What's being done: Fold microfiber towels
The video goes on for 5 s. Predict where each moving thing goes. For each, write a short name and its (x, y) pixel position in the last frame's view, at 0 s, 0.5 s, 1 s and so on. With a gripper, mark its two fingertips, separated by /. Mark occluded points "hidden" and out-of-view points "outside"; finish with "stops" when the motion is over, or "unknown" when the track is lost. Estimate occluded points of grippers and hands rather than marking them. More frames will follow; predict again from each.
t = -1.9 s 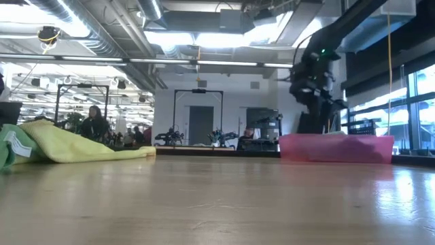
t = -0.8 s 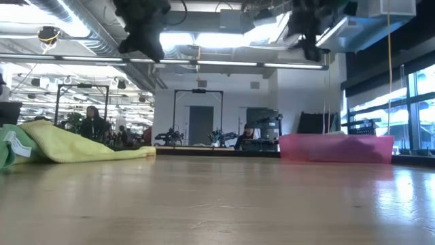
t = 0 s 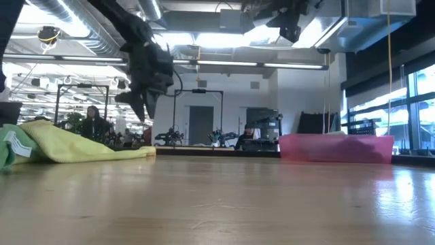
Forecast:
yellow microfiber towel: (71, 146) (71, 146) (72, 146) (119, 136) (166, 126) (192, 120) (189, 119) (186, 118) (181, 118) (184, 108) (199, 93)
green microfiber towel: (15, 146) (15, 146) (15, 146) (27, 148) (39, 150) (46, 151) stops
robot's left gripper: (144, 121)/(152, 118) (143, 140)/(151, 137) (144, 152)/(151, 149) (159, 128)/(159, 128) (185, 52)/(185, 52) (194, 27)/(194, 27) (197, 15)/(197, 15) (197, 13)/(197, 13) (197, 12)/(197, 12) (198, 12)/(198, 12) (194, 32)/(195, 27)
robot's right gripper: (268, 10)/(266, 25) (256, 17)/(258, 29) (252, 19)/(254, 31) (252, 23)/(255, 34) (242, 18)/(242, 25) outside/(218, 1) (215, 4)/(211, 10) (204, 16)/(197, 22) (203, 20)/(201, 22) (204, 24)/(203, 25) (217, 7)/(217, 7)

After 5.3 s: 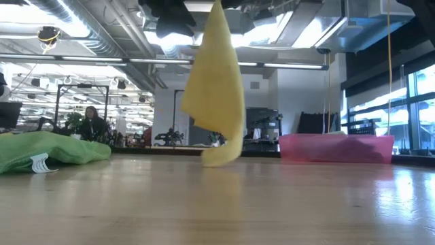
yellow microfiber towel: (216, 91) (219, 89) (222, 87) (224, 86) (226, 87) (228, 88) (232, 93) (237, 97) (235, 96) stops
robot's left gripper: (193, 34)/(195, 25) (192, 56)/(194, 48) (194, 49)/(195, 41) (200, 72)/(201, 65) (189, 93)/(191, 87) (191, 94)/(195, 90) (174, 90)/(175, 90) (186, 62)/(187, 61) (195, 86)/(198, 80) (203, 86)/(207, 80) (195, 94)/(201, 89)
robot's right gripper: (220, 8)/(219, 8) (225, 4)/(225, 4) (229, 6)/(228, 6) (229, 5)/(229, 5) (231, 11)/(231, 11) (231, 11)/(231, 11) (236, 22)/(236, 22) (237, 28)/(236, 28) (235, 24)/(235, 24) stops

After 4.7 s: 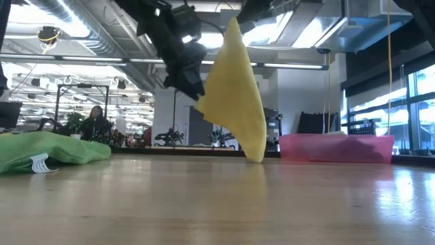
yellow microfiber towel: (233, 95) (233, 95) (233, 95) (233, 95) (233, 95) (229, 96) (218, 100) (209, 100) (212, 118) (223, 119) (220, 139)
robot's left gripper: (199, 99)/(204, 94) (194, 88)/(199, 84) (194, 87)/(199, 82) (198, 92)/(203, 87) (201, 104)/(205, 99) (202, 103)/(203, 102) (187, 87)/(187, 87) (173, 57)/(173, 57) (155, 85)/(155, 85) (136, 91)/(136, 91) (157, 108)/(157, 108)
robot's right gripper: (235, 24)/(235, 24) (235, 24)/(235, 24) (235, 24)/(235, 24) (235, 24)/(235, 24) (235, 23)/(235, 24) (235, 24)/(235, 24) (240, 32)/(240, 32) (241, 42)/(241, 42) (270, 78)/(270, 78) (319, 76)/(319, 77) (285, 121)/(284, 122)

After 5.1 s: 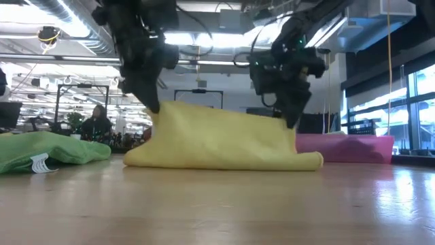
yellow microfiber towel: (219, 144) (219, 151) (222, 146) (236, 141) (215, 152) (214, 157) (214, 161) stops
robot's left gripper: (156, 112)/(156, 112) (152, 129)/(152, 129) (151, 129)/(151, 129) (143, 122)/(143, 122) (154, 130)/(154, 130) (155, 144)/(155, 144) (154, 144)/(157, 143) (164, 112)/(165, 109) (148, 108)/(145, 105) (132, 139)/(119, 139) (129, 165)/(116, 167)
robot's right gripper: (290, 127)/(290, 128) (295, 143)/(294, 144) (295, 125)/(295, 126) (320, 102)/(320, 103) (297, 144)/(297, 144) (290, 143)/(290, 145) (294, 143)/(294, 150) (312, 131)/(312, 141) (326, 108)/(326, 113) (329, 25)/(327, 36) (305, 9)/(305, 29)

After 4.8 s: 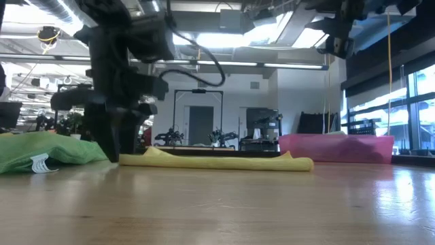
yellow microfiber towel: (214, 162) (217, 162) (217, 158) (212, 148) (208, 139) (209, 138) (211, 139) (223, 140) (248, 131) (256, 129) (257, 127)
robot's left gripper: (130, 159)/(116, 162) (130, 165)/(118, 168) (136, 155)/(136, 155) (173, 109)/(173, 109) (173, 98)/(173, 98) (177, 96)/(177, 96) (180, 92)/(180, 92) (179, 96)/(179, 92) (177, 86)/(174, 74) (210, 68)/(210, 53) (209, 70)/(211, 60)
robot's right gripper: (307, 9)/(306, 26) (296, 24)/(298, 43) (274, 41)/(274, 57) (251, 75)/(251, 83) (189, 81)/(189, 91) (184, 95)/(186, 100) (183, 101)/(185, 104) (198, 110)/(199, 110) (215, 85)/(215, 86) (227, 87)/(227, 88) (227, 81)/(228, 82)

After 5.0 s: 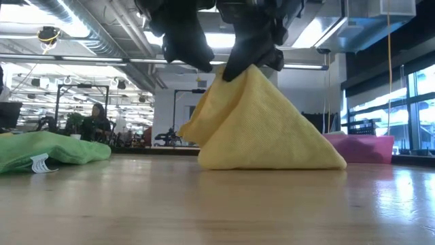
yellow microfiber towel: (257, 127) (258, 125) (288, 129) (325, 134) (350, 142) (347, 142) (332, 127) (329, 128) (328, 143) (322, 149) (325, 157)
robot's left gripper: (209, 70)/(211, 60) (198, 87)/(201, 76) (200, 87)/(203, 77) (205, 89)/(208, 80) (215, 90)/(219, 81) (218, 88)/(222, 78) (262, 57)/(262, 42) (272, 53)/(275, 40) (271, 57)/(275, 44) (268, 62)/(272, 49) (267, 65)/(271, 52)
robot's right gripper: (227, 81)/(228, 82) (229, 80)/(230, 81) (239, 49)/(239, 50) (297, 66)/(296, 68) (333, 89)/(333, 90) (336, 108)/(336, 108) (315, 69)/(315, 70) (305, 64)/(305, 65) (317, 121)/(317, 120) (315, 130)/(315, 130) (342, 159)/(343, 158)

